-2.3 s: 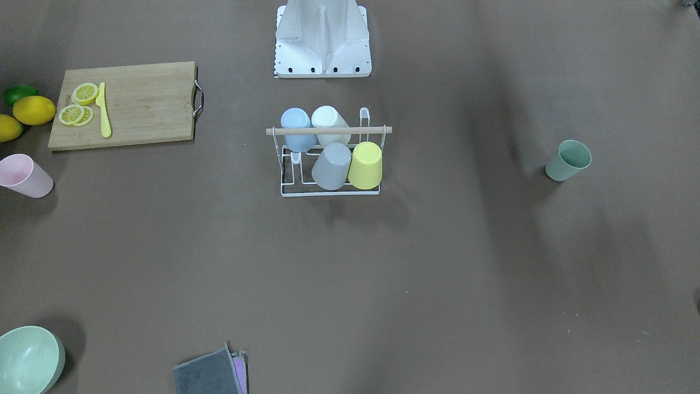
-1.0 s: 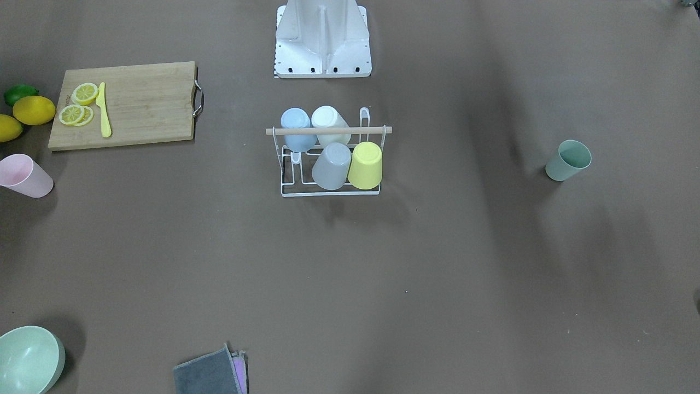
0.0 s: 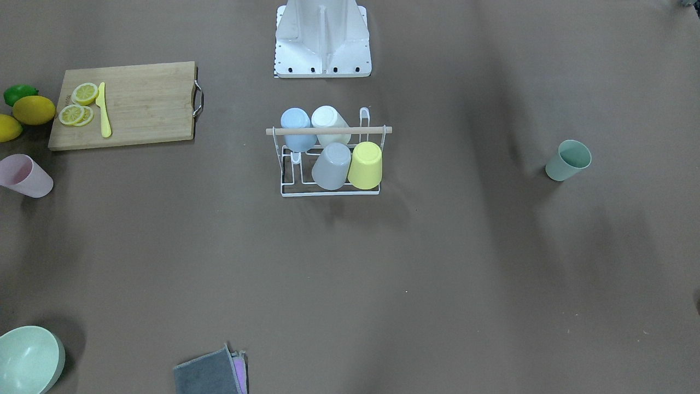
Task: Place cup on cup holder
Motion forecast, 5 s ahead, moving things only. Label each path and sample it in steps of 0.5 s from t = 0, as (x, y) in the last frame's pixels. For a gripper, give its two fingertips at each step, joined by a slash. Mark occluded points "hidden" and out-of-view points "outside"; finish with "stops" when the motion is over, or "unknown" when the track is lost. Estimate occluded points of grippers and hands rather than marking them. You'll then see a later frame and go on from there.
robot's left gripper: outside outside outside outside/(668, 175) (661, 184)/(616, 181) (633, 176)/(590, 173) (609, 169)/(568, 167) (595, 170)/(558, 170) (586, 173)/(552, 172) stops
robot's right gripper: outside (32, 204)/outside (38, 202)/outside (35, 203)/outside (30, 204)/outside (31, 204)/outside (36, 202)/outside (42, 195)/outside (45, 189)/(3, 190) (45, 182)/(5, 185) (49, 179)/(9, 181)

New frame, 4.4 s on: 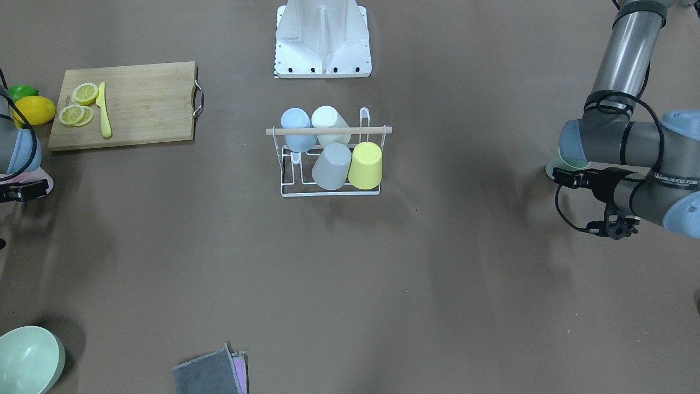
pink cup: (25, 176) hidden hidden hidden hidden hidden (4, 187) (4, 189) (14, 191) (31, 192) (48, 195)
green cup: (569, 161) hidden hidden hidden hidden hidden hidden hidden hidden (651, 156) (655, 164)
robot's left gripper: (587, 173)/(553, 172) (582, 176)/(549, 175) (576, 175)/(542, 175) (576, 169)/(543, 166) (572, 165)/(540, 162) (569, 163)/(541, 161) (569, 156)/(545, 154) (589, 151)/(564, 149) (616, 155)/(587, 148) (655, 163)/(621, 154) (670, 175)/(633, 165)
robot's right gripper: (45, 183)/(5, 186) (48, 179)/(9, 181) (50, 180)/(11, 181) (49, 178)/(13, 180) (49, 177)/(19, 179) (42, 181)/(12, 182) (29, 188)/outside (18, 193)/outside (37, 197)/(14, 202) (55, 197)/(36, 205) (66, 197)/(48, 207)

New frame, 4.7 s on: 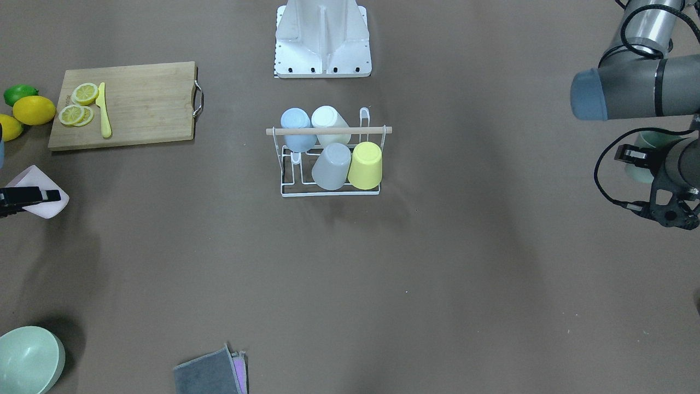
pink cup: (38, 193) (54, 197) (69, 201) (87, 200) (108, 194) (129, 188) (154, 183) (180, 177) (206, 171) (231, 162) (257, 153)
green cup: (651, 156) (657, 169) (664, 181) hidden hidden hidden hidden hidden hidden hidden hidden
robot's left gripper: (661, 166)/(626, 158) (675, 182)/(637, 172) (679, 197)/(641, 187) (679, 202)/(641, 190) (679, 201)/(641, 189) (682, 194)/(645, 183) (683, 192)/(646, 180) (689, 192)/(650, 182) stops
robot's right gripper: (59, 196)/(41, 205) (72, 198)/(55, 210) (83, 203)/(67, 219) (105, 200)/(96, 217) (121, 192)/(124, 212) (136, 179)/(148, 205) (162, 158)/(179, 190) (189, 145)/(209, 183) (211, 148)/(228, 185) (238, 137)/(254, 170) (262, 126)/(280, 157)

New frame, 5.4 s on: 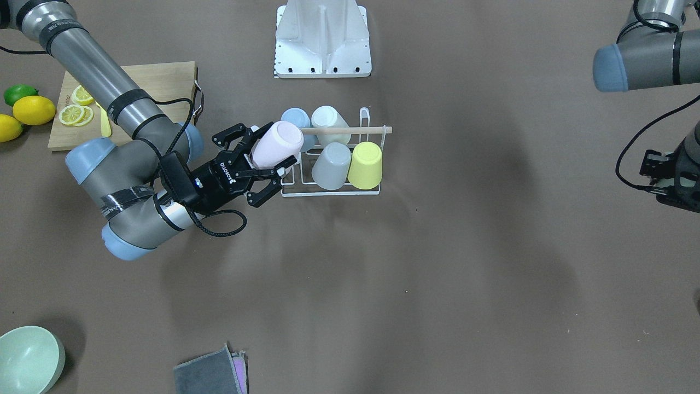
pink cup: (277, 146) (286, 142) (295, 139) (301, 140) (298, 154) (295, 164) stops
green cup: hidden hidden hidden hidden hidden hidden (623, 181) (571, 163) (496, 130) (425, 93) (395, 80)
robot's left gripper: (693, 191)/(654, 182) (692, 191)/(654, 182) (692, 191)/(654, 182) (690, 193)/(652, 184) (688, 194)/(650, 185) (685, 192)/(646, 182) (654, 192)/(614, 179) (577, 187)/(541, 169) (497, 158)/(464, 135) (422, 118)/(392, 93) (405, 82)/(375, 62)
robot's right gripper: (277, 124)/(296, 154) (294, 117)/(313, 145) (301, 114)/(320, 142) (301, 117)/(319, 144) (284, 124)/(308, 162) (262, 129)/(286, 171) (206, 115)/(231, 160) (161, 123)/(187, 163) (108, 135)/(127, 163) (102, 149)/(99, 166) (90, 149)/(75, 160)

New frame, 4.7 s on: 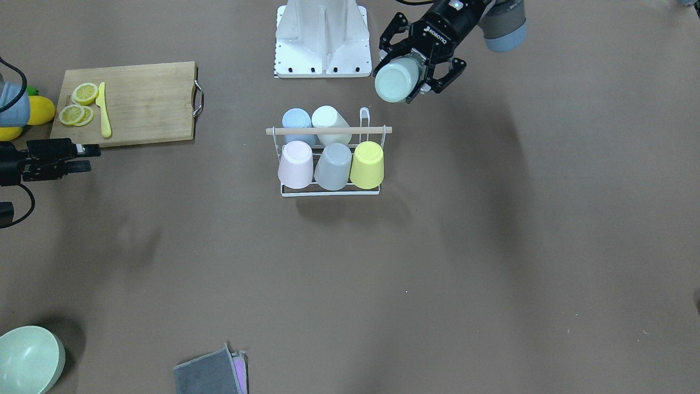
green cup: (398, 79) (393, 80) (387, 82) (382, 83) (374, 92) (365, 102) (364, 103) (365, 109) (365, 118) stops
robot's left gripper: (405, 102)/(375, 79) (406, 82)/(376, 64) (401, 85)/(371, 70) (390, 97)/(361, 82) (377, 107)/(349, 93) (373, 116)/(345, 103) (372, 118)/(344, 106) (372, 119)/(345, 106) (374, 120)/(346, 106) (384, 111)/(345, 92) (410, 110)/(360, 94)
robot's right gripper: (100, 150)/(91, 165) (80, 144)/(59, 156) (40, 137)/(6, 151) outside outside outside outside outside outside stops

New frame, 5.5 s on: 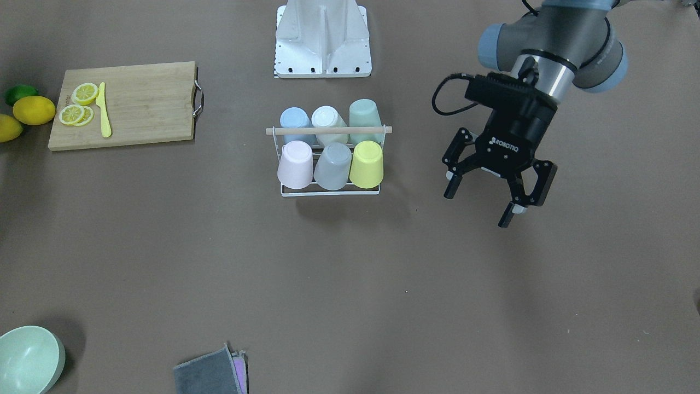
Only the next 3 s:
robot's left gripper: (498, 227)/(448, 201) (588, 240)/(546, 217) (628, 196)/(586, 180) (682, 147)/(641, 144) outside/(686, 125) outside/(698, 125) outside/(699, 127)

